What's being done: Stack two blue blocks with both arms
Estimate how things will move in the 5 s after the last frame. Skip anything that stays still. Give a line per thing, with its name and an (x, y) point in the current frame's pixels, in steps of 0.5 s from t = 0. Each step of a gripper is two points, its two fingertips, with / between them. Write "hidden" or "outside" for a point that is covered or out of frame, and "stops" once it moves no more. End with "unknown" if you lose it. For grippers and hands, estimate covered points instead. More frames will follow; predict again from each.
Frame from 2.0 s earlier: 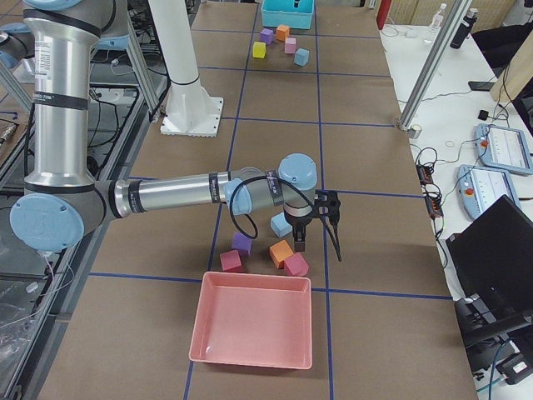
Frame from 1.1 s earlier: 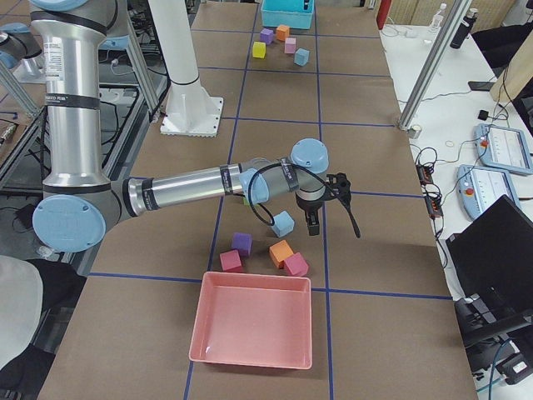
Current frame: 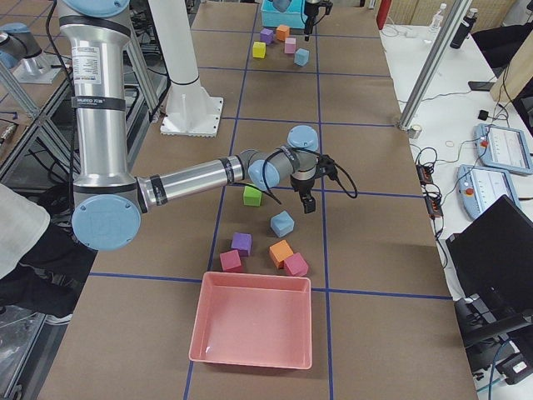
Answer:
light blue block: (282, 224) (282, 224) (282, 224) (282, 224) (282, 224) (282, 224) (282, 224) (282, 224) (282, 224) (282, 225) (288, 209)
robot's left gripper: (308, 35)/(305, 41) (308, 39)/(303, 47) (305, 45)/(299, 52) (303, 47)/(298, 55) (303, 49)/(298, 57) (303, 50)/(298, 59) (303, 51)/(297, 59) (303, 54)/(298, 62) stops
robot's right gripper: (297, 192)/(307, 211) (287, 198)/(297, 217) (282, 199)/(293, 217) (280, 200)/(291, 219) (277, 206)/(290, 224) (278, 209)/(290, 227) (279, 211)/(291, 228) (280, 211)/(291, 227) (280, 215)/(290, 229) stops

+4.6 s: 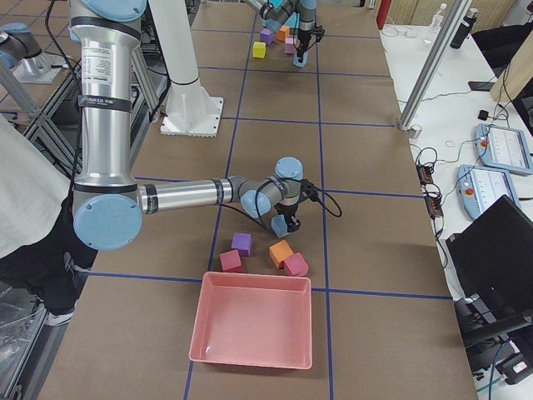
light blue block: (281, 225) (289, 205) (297, 186) (300, 156) (299, 125) (296, 117) stops
light blue block: (300, 58) (302, 57) (305, 56) (308, 53) (313, 49) (314, 49) hidden hidden hidden hidden hidden
robot's left gripper: (301, 57)/(298, 62) (302, 57)/(299, 62) (304, 54)/(302, 59) (308, 53)/(309, 58) (312, 49)/(313, 54) (312, 48)/(314, 53) (312, 49)/(314, 54) (313, 50)/(316, 55) (309, 63)/(313, 68) (301, 82)/(303, 88) (297, 94)/(299, 100)
robot's right gripper: (281, 217)/(290, 230) (282, 215)/(290, 225) (292, 190)/(299, 200) (305, 149)/(309, 158) (302, 119)/(303, 128) (299, 113)/(299, 121) (295, 111)/(296, 119) (296, 109)/(297, 121) (310, 102)/(310, 116) (319, 116)/(322, 131) (321, 123)/(324, 139)

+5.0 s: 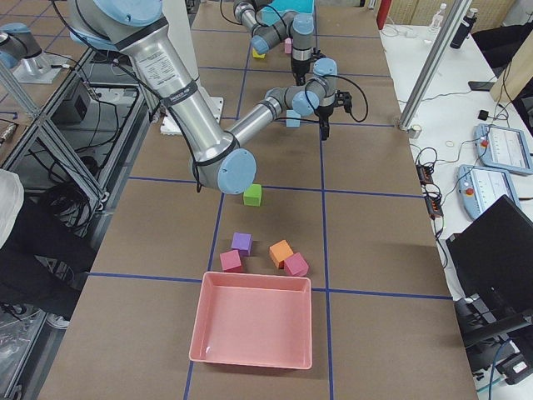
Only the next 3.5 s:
robot's left gripper: (297, 94)/(299, 100) (296, 101)/(297, 108) (296, 103)/(297, 110) (297, 99)/(299, 109) (302, 87)/(304, 97) (315, 55)/(315, 63) (325, 19)/(321, 27) outside/(313, 7)
robot's right gripper: (321, 123)/(324, 139) (321, 126)/(324, 142) (321, 126)/(324, 142) (321, 126)/(324, 142) (322, 129)/(327, 145) (330, 139)/(333, 158) (325, 172)/(326, 195) (303, 214)/(303, 241)

